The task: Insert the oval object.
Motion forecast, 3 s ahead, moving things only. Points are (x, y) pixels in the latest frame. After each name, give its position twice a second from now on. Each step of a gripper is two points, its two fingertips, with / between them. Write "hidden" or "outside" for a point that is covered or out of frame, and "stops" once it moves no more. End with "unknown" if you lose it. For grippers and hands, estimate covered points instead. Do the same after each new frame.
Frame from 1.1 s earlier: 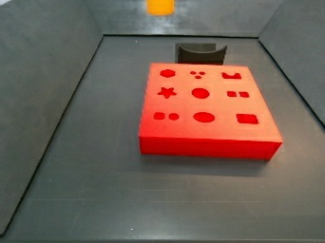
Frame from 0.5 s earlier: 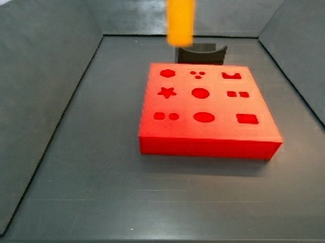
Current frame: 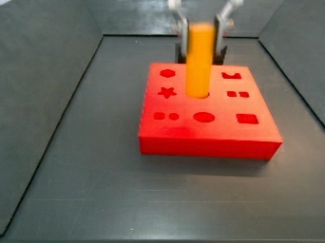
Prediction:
orange oval peg: (200, 60) (215, 80) (220, 91) (207, 91) (210, 98) (209, 107) (206, 113)
gripper: (213, 48)/(185, 50) (228, 70)/(202, 72) (234, 83)/(210, 84) (218, 84)/(193, 84) (225, 92)/(202, 93) (219, 102)/(197, 102) (217, 107)/(196, 107)

